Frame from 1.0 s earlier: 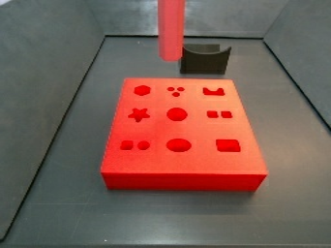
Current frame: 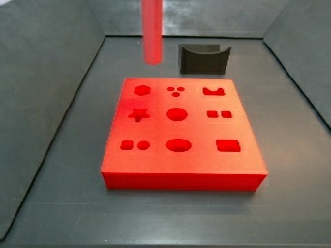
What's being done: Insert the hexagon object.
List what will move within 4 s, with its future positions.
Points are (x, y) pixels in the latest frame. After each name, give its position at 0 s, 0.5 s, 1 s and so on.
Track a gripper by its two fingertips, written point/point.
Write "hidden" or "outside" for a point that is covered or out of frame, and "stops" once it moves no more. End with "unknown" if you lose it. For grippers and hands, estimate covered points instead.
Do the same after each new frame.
red hexagonal peg: (152, 19) (146, 33) (142, 46) (140, 51) (140, 50) (137, 55) (139, 67) (139, 71) (139, 74)
robot gripper: outside outside (127, 29)/(149, 35) (127, 31)/(149, 37) (127, 32)/(148, 37) (124, 37)/(145, 42) (128, 50)/(148, 57) (129, 55)/(148, 62) (128, 59)/(147, 65)

